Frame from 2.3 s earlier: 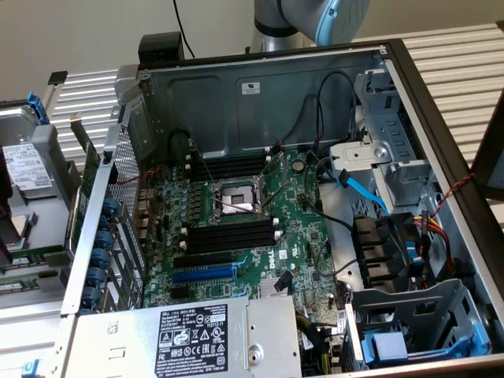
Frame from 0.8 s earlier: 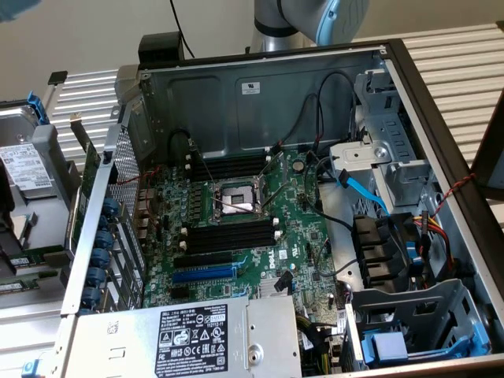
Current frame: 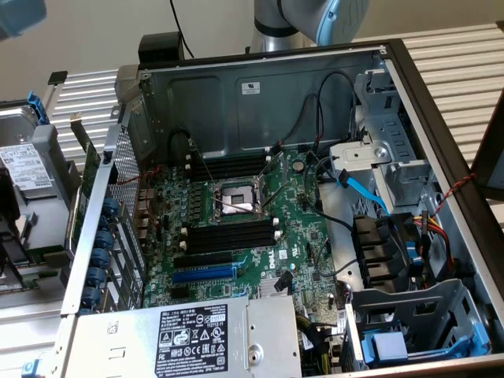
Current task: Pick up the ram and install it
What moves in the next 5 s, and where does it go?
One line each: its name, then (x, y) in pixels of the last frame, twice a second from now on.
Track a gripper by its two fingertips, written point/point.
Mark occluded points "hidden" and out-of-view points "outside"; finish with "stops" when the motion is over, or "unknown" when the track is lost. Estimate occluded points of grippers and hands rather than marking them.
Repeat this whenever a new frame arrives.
green RAM stick: (11, 287) (11, 287) (11, 287) (11, 287) (11, 284) (11, 282) (11, 280) (11, 278) (11, 265) (11, 249) (11, 234)
black two-finger gripper: (16, 287)/(23, 265) (17, 287)/(24, 266) (18, 287)/(24, 268) (19, 287)/(25, 270) (18, 284)/(23, 270) (17, 280)/(21, 270) (16, 277)/(19, 270) (15, 273)/(17, 270) (9, 261)/(10, 258) (3, 246)/(5, 243) outside

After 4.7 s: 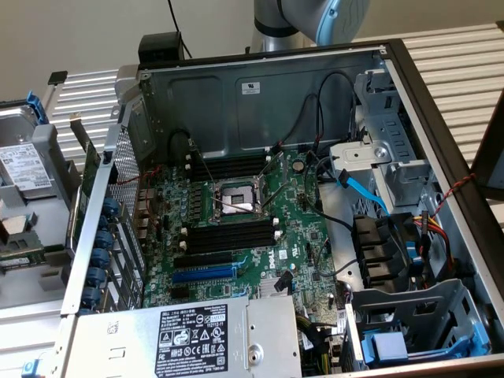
green RAM stick: (11, 243) (11, 228) (11, 213) (11, 195) (11, 176) (11, 158) (12, 138) (14, 125) (20, 117) (31, 115) (41, 113)
black two-finger gripper: (1, 240)/(2, 237) outside outside outside outside (0, 154)/(1, 151) (2, 135)/(3, 132) (10, 122)/(11, 119) (20, 114)/(21, 111) (34, 112)/(35, 109) (48, 110)/(49, 107)

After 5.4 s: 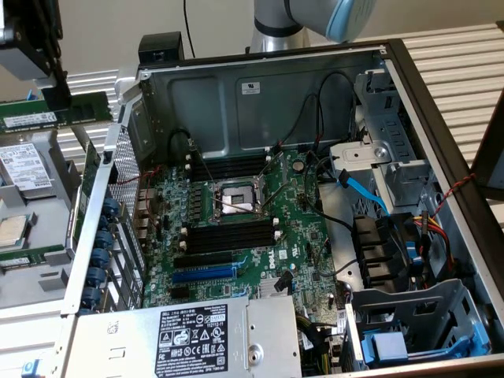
green RAM stick: (50, 112) (66, 111) (85, 110) (107, 111) (127, 111) (144, 112) (161, 113) (179, 113) (189, 115) (187, 115) (184, 115)
black two-finger gripper: (59, 109)/(60, 106) (77, 107)/(78, 104) (98, 106)/(98, 103) (119, 107)/(120, 104) (140, 107)/(140, 104) (158, 108)/(158, 105) (176, 108)/(176, 105) (194, 109)/(194, 106) (204, 111)/(205, 107) (202, 111)/(203, 108) (200, 112)/(200, 109)

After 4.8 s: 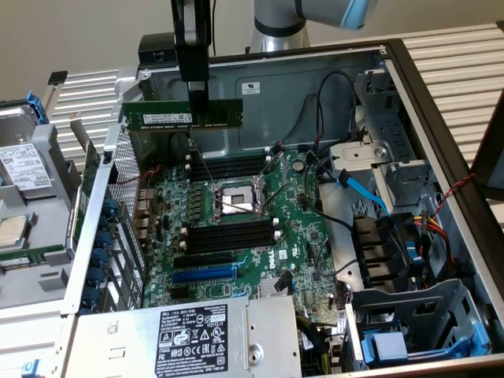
green RAM stick: (184, 115) (185, 115) (187, 114) (190, 112) (194, 106) (198, 101) (203, 96) (212, 98) (222, 100) (230, 103) (231, 108)
black two-finger gripper: (199, 112)/(199, 109) (201, 112)/(201, 109) (203, 111)/(203, 108) (205, 108)/(205, 105) (208, 103)/(208, 100) (212, 98)/(212, 94) (217, 93)/(217, 90) (226, 95)/(226, 92) (236, 96)/(236, 93) (243, 99)/(243, 96) (243, 104)/(243, 101)

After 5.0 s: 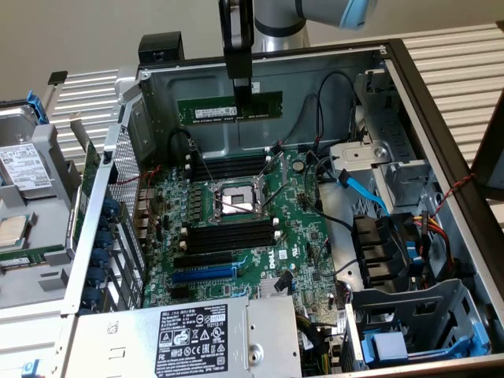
green RAM stick: (231, 108) (231, 115) (231, 122) (231, 129) (230, 136) (230, 143) (230, 151) (229, 160) (226, 167) (226, 172) (227, 176)
black two-finger gripper: (243, 104)/(243, 101) (244, 112)/(244, 109) (244, 119)/(244, 116) (243, 126)/(243, 123) (243, 133)/(243, 130) (243, 140)/(243, 137) (243, 147)/(243, 144) (242, 157)/(242, 154) (240, 163)/(240, 160) (239, 169)/(239, 165) (239, 172)/(239, 169)

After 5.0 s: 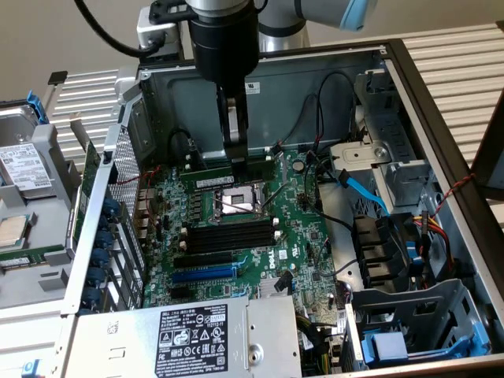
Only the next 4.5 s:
green RAM stick: (227, 176) (228, 182) (228, 186) (228, 189) (228, 189) (229, 193) (230, 198) (230, 204) (230, 209) (231, 212)
black two-finger gripper: (239, 172)/(239, 169) (239, 179)/(239, 176) (239, 184)/(239, 181) (239, 186)/(239, 183) (239, 187)/(239, 183) (239, 191)/(239, 188) (240, 195)/(240, 192) (241, 202)/(241, 199) (241, 207)/(241, 203) (242, 209)/(242, 206)

